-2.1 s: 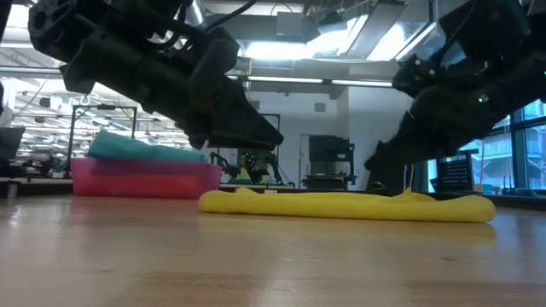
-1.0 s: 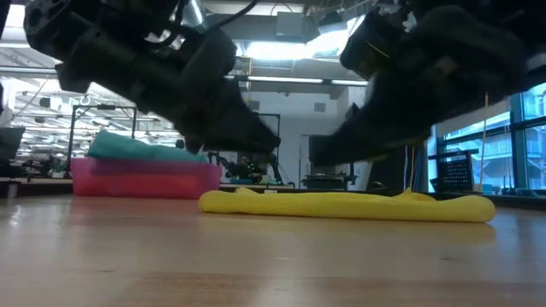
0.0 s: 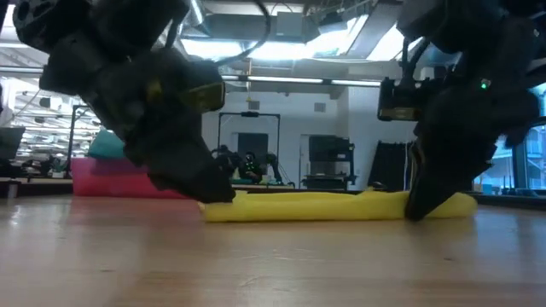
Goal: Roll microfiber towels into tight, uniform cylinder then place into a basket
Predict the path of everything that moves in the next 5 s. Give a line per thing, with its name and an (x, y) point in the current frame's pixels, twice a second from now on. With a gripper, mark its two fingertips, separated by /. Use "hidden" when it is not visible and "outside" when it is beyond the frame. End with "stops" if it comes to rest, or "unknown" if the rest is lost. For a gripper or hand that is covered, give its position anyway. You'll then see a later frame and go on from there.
yellow microfiber towel: (340, 206) (304, 206) (304, 206) (304, 206) (304, 205) (307, 202) (319, 190) (326, 177) (328, 177) (333, 180) (361, 159)
robot's left gripper: (231, 207)/(233, 201) (286, 120)/(284, 110) (235, 153)/(235, 156) (235, 152)/(236, 154) (235, 152)/(236, 154) (235, 152)/(237, 154) (239, 154)/(238, 161) (249, 173)/(241, 186) (247, 198)/(239, 218) (237, 209)/(236, 210) (271, 121)/(271, 121)
robot's right gripper: (416, 218)/(412, 217) (405, 200)/(409, 194) (387, 176)/(380, 170) (354, 223)/(328, 195) (336, 239)/(322, 219) (334, 226)/(332, 221) (338, 152)/(338, 152) (337, 114)/(337, 114) (344, 118)/(344, 117) (365, 128)/(365, 128) (490, 131)/(489, 131)

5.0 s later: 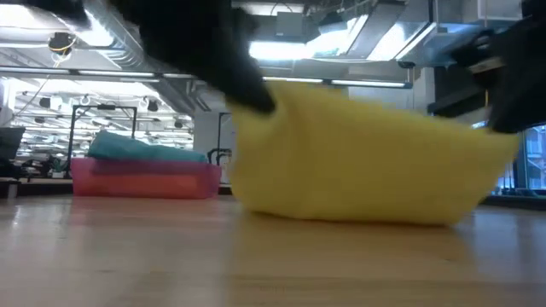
yellow microfiber towel: (361, 159) (337, 169) (314, 187) (305, 195) (303, 200) (303, 200) (303, 200) (303, 200) (303, 199) (303, 194) (304, 177)
robot's left gripper: (271, 121)/(271, 121) (238, 125)/(238, 125) (244, 168)/(244, 168) (248, 184)/(247, 185) (242, 167)/(240, 176) (241, 155)/(233, 165) (255, 171)/(245, 181) (247, 194)/(231, 212) (246, 205)/(233, 222) (235, 215)/(234, 216) (197, 150)/(197, 150)
robot's right gripper: (490, 131)/(489, 131) (433, 108)/(432, 108) (377, 162)/(377, 162) (365, 179)/(365, 176) (370, 170)/(370, 161) (384, 168)/(378, 160) (397, 188)/(381, 178) (392, 223)/(369, 198) (380, 218)/(369, 201) (387, 220)/(386, 218) (434, 143)/(431, 145)

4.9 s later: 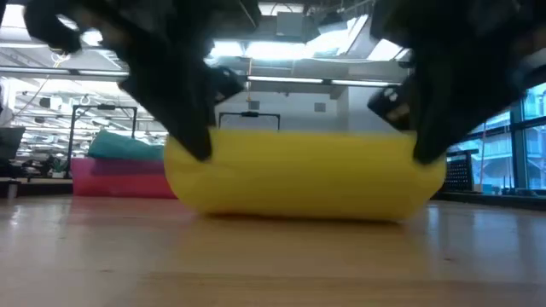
yellow microfiber towel: (305, 174) (304, 189) (328, 196) (350, 189) (372, 190) (387, 193) (389, 195) (390, 201) (395, 203) (400, 204) (401, 205)
robot's left gripper: (205, 168)/(204, 168) (207, 175)/(207, 175) (216, 194)/(214, 192) (217, 162)/(216, 161) (251, 138)/(251, 138) (290, 131)/(290, 130) (325, 152)/(323, 152) (313, 202)/(313, 205) (312, 210)/(313, 212) (310, 216)/(313, 214) (309, 218)/(312, 215)
robot's right gripper: (428, 174)/(426, 175) (409, 185)/(408, 186) (401, 211)/(401, 211) (425, 182)/(425, 182) (446, 169)/(445, 170) (451, 204)/(451, 204) (450, 206)/(450, 206) (442, 202)/(440, 203) (414, 127)/(406, 130) (449, 171)/(414, 160) (449, 231)/(408, 196)

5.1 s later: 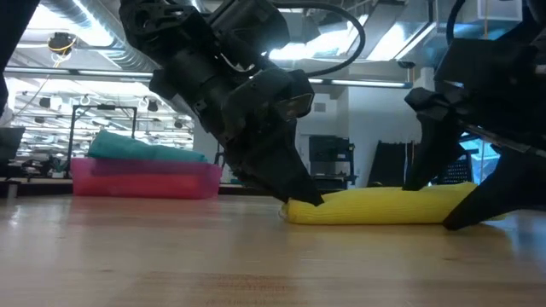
yellow microfiber towel: (401, 205) (399, 204) (398, 201) (396, 189) (378, 182) (389, 191) (379, 192) (370, 192) (371, 195) (372, 197) (372, 200)
robot's left gripper: (309, 218)/(312, 215) (309, 219)/(311, 216) (310, 153)/(311, 149) (329, 108)/(327, 106) (329, 107)/(327, 105) (329, 114)/(329, 114) (333, 169)/(332, 173) (340, 157)/(338, 161) (334, 163)/(333, 166) (337, 162)/(337, 165) (330, 185)/(332, 189)
robot's right gripper: (448, 233)/(408, 199) (431, 222)/(425, 216) (450, 210)/(448, 209) (422, 179)/(421, 179) (403, 169)/(402, 171) (413, 196)/(413, 198) (403, 194)/(403, 195) (370, 197)/(370, 198) (375, 163)/(374, 165) (396, 216)/(396, 217) (396, 219)/(396, 221)

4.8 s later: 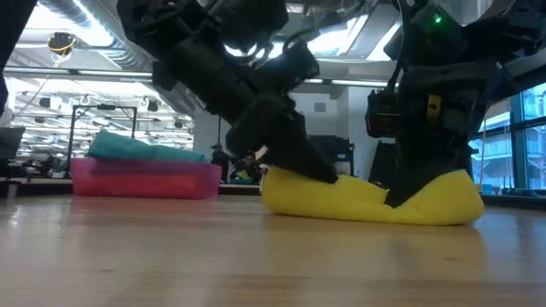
yellow microfiber towel: (373, 199) (372, 203) (372, 196) (372, 196) (369, 195) (366, 194) (362, 195) (362, 197) (361, 197) (360, 196) (319, 148)
robot's left gripper: (335, 172)/(336, 176) (329, 198)/(331, 203) (326, 202)/(328, 207) (325, 204)/(328, 207) (325, 203)/(328, 206) (335, 147)/(337, 152) (353, 148)/(357, 166) (340, 186)/(340, 210) (341, 203)/(340, 222) (335, 217)/(335, 218) (314, 157)/(314, 157)
robot's right gripper: (397, 220)/(397, 221) (390, 210)/(387, 214) (381, 162)/(375, 161) (366, 160)/(364, 159) (374, 199)/(374, 199) (378, 214)/(378, 214) (374, 215)/(374, 215) (374, 216)/(374, 216) (369, 213)/(369, 213) (361, 165)/(361, 165) (376, 69)/(375, 70)

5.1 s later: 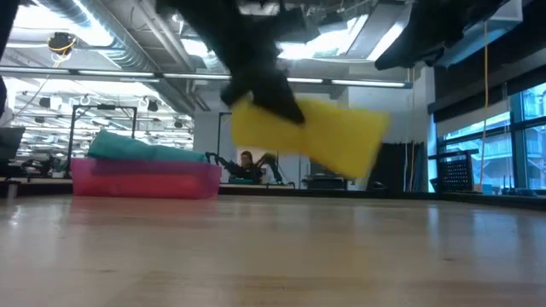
yellow microfiber towel: (309, 136) (254, 127) (199, 119) (167, 120) (167, 136) (167, 151) (167, 154) stops
robot's left gripper: (304, 129)/(304, 129) (212, 69)/(212, 69) (183, 85)/(183, 85) (172, 114)/(172, 114) (164, 132)/(164, 132) (167, 156)/(167, 156) (163, 152)/(164, 156) (158, 128)/(159, 134) (166, 25)/(168, 19) outside outside
robot's right gripper: (377, 63)/(377, 64) (380, 65)/(379, 66) (379, 70)/(379, 71) (370, 89)/(370, 89) (364, 85)/(363, 86) (361, 82)/(361, 82) (361, 82)/(361, 83) (361, 82)/(361, 83) (355, 40)/(354, 41) outside (430, 9)/(429, 9)

